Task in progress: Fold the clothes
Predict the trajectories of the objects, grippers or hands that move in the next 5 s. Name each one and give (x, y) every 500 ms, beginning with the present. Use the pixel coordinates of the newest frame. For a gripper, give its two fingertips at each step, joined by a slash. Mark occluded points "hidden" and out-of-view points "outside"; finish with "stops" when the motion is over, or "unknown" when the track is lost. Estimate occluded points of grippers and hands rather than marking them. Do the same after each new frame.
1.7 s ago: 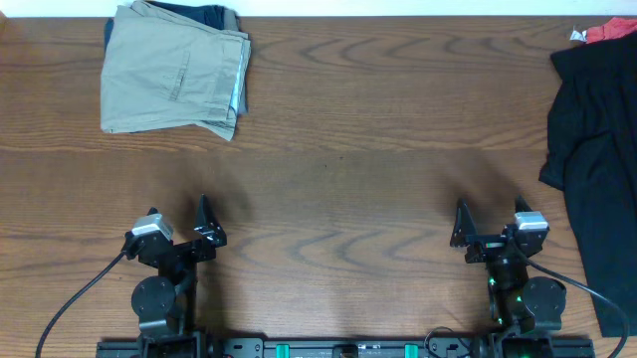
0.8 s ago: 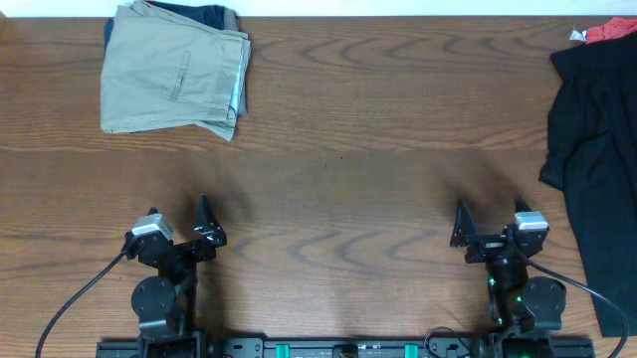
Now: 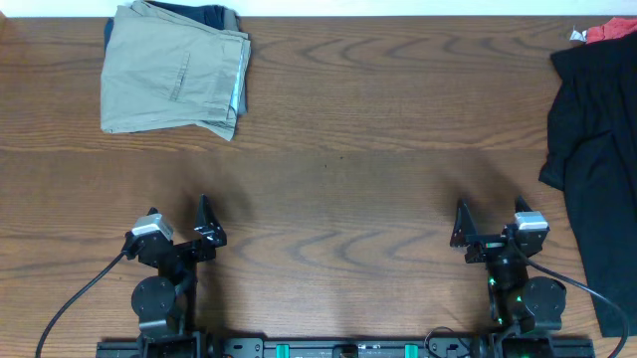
right gripper: (462, 199)/(520, 197) (462, 199)/(520, 197) (462, 199)/(520, 197) (461, 199)/(519, 197) (452, 205)/(501, 199) (441, 204)/(475, 193) (476, 148)/(522, 153) (499, 113)/(539, 127) (510, 133)/(546, 146) (520, 153)/(554, 165) (511, 154)/(538, 164)

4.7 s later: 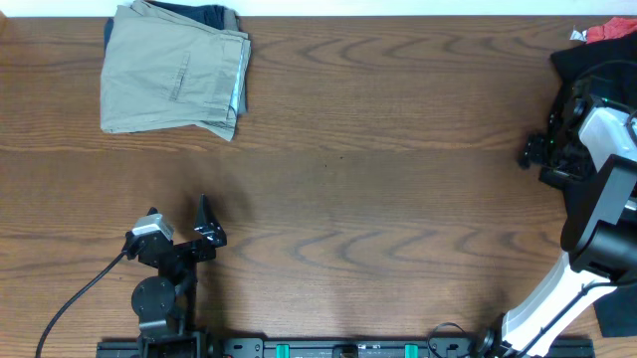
black t-shirt: (603, 169) (595, 166) (586, 163) (574, 163) (547, 174) (506, 177) (447, 184) (424, 192) stops
red t-shirt: (619, 149) (618, 147) (617, 146) (610, 148) (581, 165) (567, 173) (565, 173) (565, 173) (565, 173) (568, 174) (572, 174)
right gripper: (525, 161)/(557, 173) (502, 149)/(525, 158) (480, 137)/(493, 142) (451, 127)/(457, 130) (397, 127)/(403, 130) (357, 123)/(364, 125) (309, 136)/(316, 138) (286, 152)/(316, 160) (433, 78)/(475, 83) (517, 92)/(551, 99) (523, 115)/(561, 125)

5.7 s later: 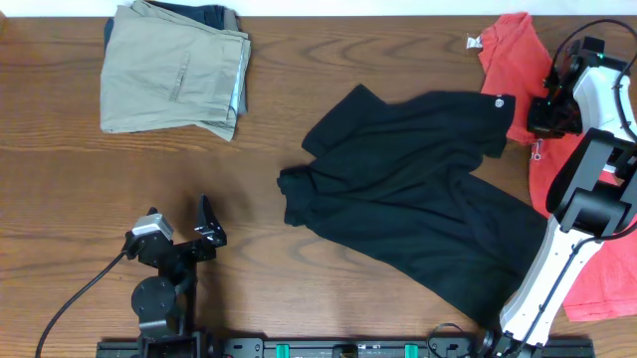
black t-shirt: (423, 192) (423, 193) (423, 194) (423, 194) (423, 194) (414, 184) (392, 158) (375, 138) (380, 143) stops
red t-shirt: (575, 177) (589, 198) (603, 219) stops
right gripper: (535, 125)/(542, 128) outside outside (536, 97)/(574, 118) (495, 104)/(520, 114) (472, 94)/(479, 98) (402, 44)/(409, 47) (353, 12)/(368, 19) (400, 53)/(446, 75) (476, 84)/(520, 113) (464, 111)/(514, 136)

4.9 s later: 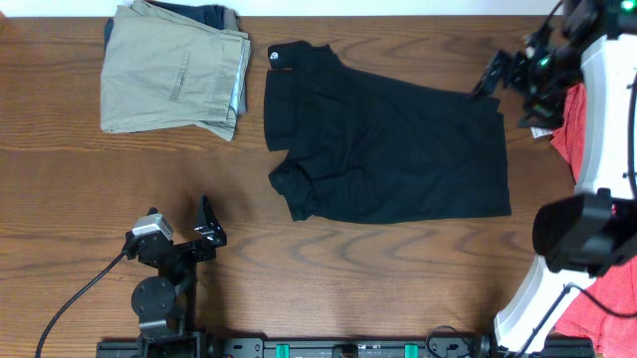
black t-shirt: (380, 143) (380, 143) (380, 143) (380, 143) (380, 143) (380, 143) (380, 143) (380, 143) (380, 143) (379, 145) (373, 156)
left gripper: (153, 209)/(204, 195) (165, 208)/(213, 198) (208, 206)/(249, 210) (204, 214)/(252, 213) (219, 209)/(268, 213) (256, 191)/(296, 204) (272, 178)/(311, 192) (272, 172)/(310, 181) (283, 177)/(296, 181) (282, 183)/(289, 186) (272, 200)/(279, 203)
right gripper: (474, 95)/(522, 123) (436, 160)/(491, 178) (434, 171)/(489, 189) (432, 171)/(487, 188) (430, 169)/(485, 187) (430, 168)/(484, 185) (430, 170)/(484, 185) (430, 171)/(484, 185) (430, 171)/(484, 185) (430, 171)/(484, 185) (470, 163)/(527, 191)

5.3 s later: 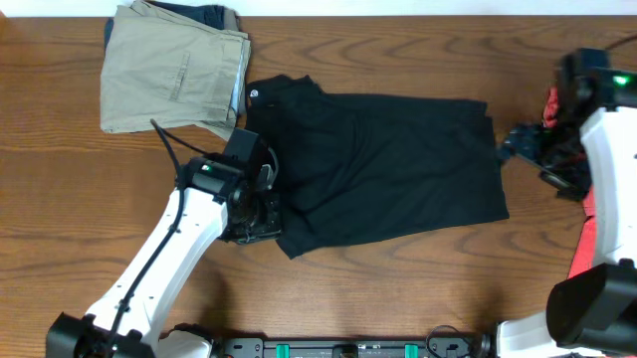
black t-shirt: (368, 164) (368, 166) (368, 166) (368, 166) (368, 166) (368, 166) (368, 166) (368, 166) (375, 171) (391, 180) (400, 184)
left gripper: (266, 212)/(273, 215) (268, 212)/(275, 214) (270, 212)/(277, 214) (271, 212)/(278, 214) (272, 212)/(279, 214) (272, 212)/(279, 214) (272, 211)/(279, 213) (273, 211)/(280, 213) (272, 212)/(280, 214) (269, 218)/(288, 222) (267, 215)/(304, 224)
right gripper: (501, 156)/(559, 195) (489, 183)/(532, 215) (486, 200)/(521, 229) (487, 206)/(516, 233) (489, 204)/(510, 225) (490, 199)/(503, 212) (489, 192)/(498, 201) (491, 189)/(497, 196) (518, 197)/(524, 204) (560, 207)/(565, 213) (564, 206)/(569, 212)

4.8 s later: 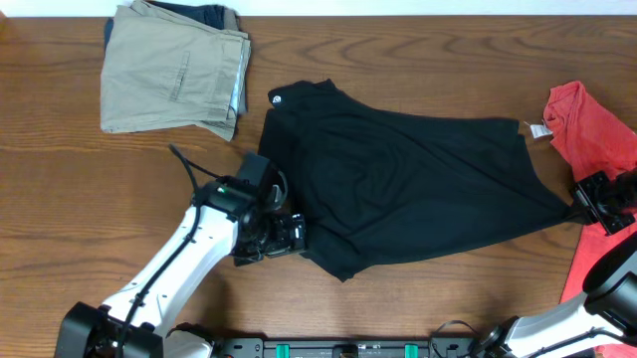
black t-shirt: (400, 184) (399, 184) (399, 184) (399, 186) (399, 198) (398, 209) (400, 201) (412, 140) (435, 25) (422, 78) (408, 132)
left gripper: (264, 222)/(300, 230) (271, 208)/(307, 219) (274, 209)/(304, 218) (284, 215)/(291, 218) (269, 209)/(275, 213) (254, 204)/(260, 209) (252, 159)/(258, 164) (260, 61)/(267, 65) (239, 14)/(247, 18) (265, 75)/(273, 79) (291, 135)/(298, 139)
right gripper: (570, 211)/(575, 217) (556, 202)/(561, 208) (549, 201)/(554, 207) (549, 198)/(554, 204) (569, 188)/(574, 195) (589, 179)/(593, 186) (600, 139)/(604, 146) (598, 71)/(602, 78) outside outside (579, 170)/(583, 177)

